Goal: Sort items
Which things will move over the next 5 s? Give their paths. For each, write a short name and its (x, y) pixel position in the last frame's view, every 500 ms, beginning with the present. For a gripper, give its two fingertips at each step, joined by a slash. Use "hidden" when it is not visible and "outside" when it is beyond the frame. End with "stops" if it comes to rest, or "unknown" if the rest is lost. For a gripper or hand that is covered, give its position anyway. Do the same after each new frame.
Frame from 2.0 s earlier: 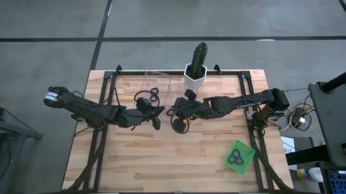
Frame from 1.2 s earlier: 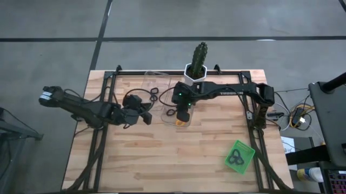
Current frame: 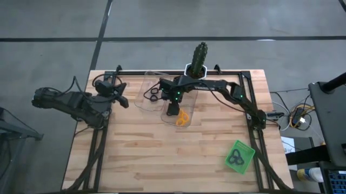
black hair tie: (171, 113) (171, 113) (171, 113) (171, 112) (172, 112) (171, 112) (171, 112) (171, 112) (172, 112) (172, 111) (172, 106)

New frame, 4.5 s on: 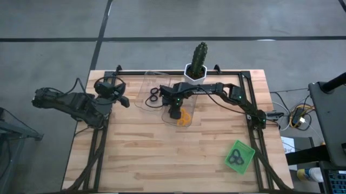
black hair tie: (172, 111) (172, 106) (171, 94) (160, 92) (154, 101) (154, 102) (155, 103) stops
robot's left gripper: (125, 83)/(125, 83) (125, 83)/(125, 83) (128, 85)/(128, 85) (133, 85)/(133, 85) (132, 85)/(132, 85) (132, 84)/(132, 84) (132, 84)/(132, 84) (132, 84)/(132, 84) (125, 84)/(125, 84) (123, 87)/(123, 87) (128, 94)/(128, 94)
robot's right gripper: (174, 109)/(174, 108) (174, 104)/(174, 104) (175, 93)/(175, 93) (155, 87)/(155, 87) (155, 98)/(155, 98) (156, 99)/(156, 99) (156, 100)/(156, 98) (164, 93)/(164, 89) (182, 90)/(182, 88) (206, 94)/(205, 91) (215, 104)/(215, 102)

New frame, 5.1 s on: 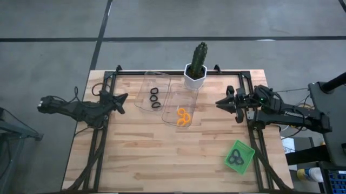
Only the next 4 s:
robot's left gripper: (129, 95)/(129, 95) (130, 98)/(130, 98) (130, 99)/(130, 99) (133, 104)/(133, 104) stops
robot's right gripper: (216, 105)/(215, 103) (222, 109)/(221, 107) (228, 111)/(227, 108) (228, 116)/(227, 114) (219, 106)/(219, 104) stops

